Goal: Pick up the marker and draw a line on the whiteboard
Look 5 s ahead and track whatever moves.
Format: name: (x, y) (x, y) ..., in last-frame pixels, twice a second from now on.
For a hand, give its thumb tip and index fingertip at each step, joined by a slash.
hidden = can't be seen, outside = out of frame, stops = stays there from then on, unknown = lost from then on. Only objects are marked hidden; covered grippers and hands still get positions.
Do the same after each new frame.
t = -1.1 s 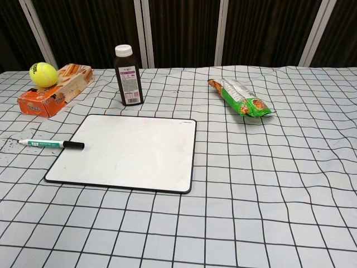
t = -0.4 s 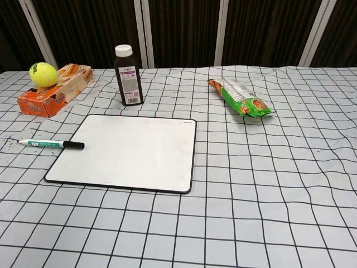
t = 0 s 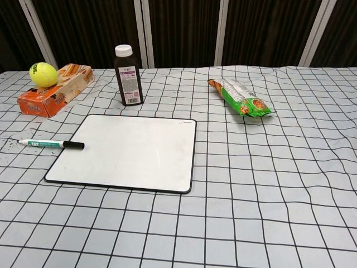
green and white marker with black cap: (51, 144) (51, 144) (51, 144) (51, 144) (53, 143) (74, 129) (117, 107) (145, 101) (153, 111) (156, 117) (156, 130)
robot hand with orange thumb: outside (22, 135)/(34, 112) (47, 142)/(56, 124) (54, 149)/(61, 134) (60, 149)/(63, 139) (80, 135)/(81, 124) (123, 112)/(120, 99) (151, 104)/(147, 92) (160, 113)/(155, 102) (162, 120)/(158, 109) (163, 134)/(159, 122)

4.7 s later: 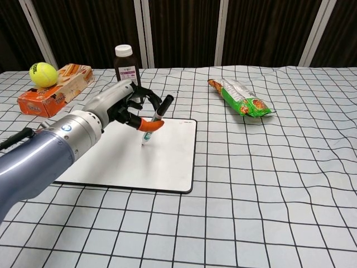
green and white marker with black cap: (157, 120) (156, 137) (150, 126) (155, 116) (159, 120) (161, 125) (151, 125) (127, 103) (90, 89) (52, 95) (35, 124)
robot hand with orange thumb: (163, 123)/(159, 112) (162, 141)/(158, 129) (157, 131)/(152, 116) (161, 119)/(157, 107) (165, 124)/(162, 112) (167, 129)/(164, 116) (157, 129)/(154, 116) (133, 106)/(130, 94) (97, 94)/(96, 82) (60, 102)/(61, 90) (40, 131)/(42, 121)

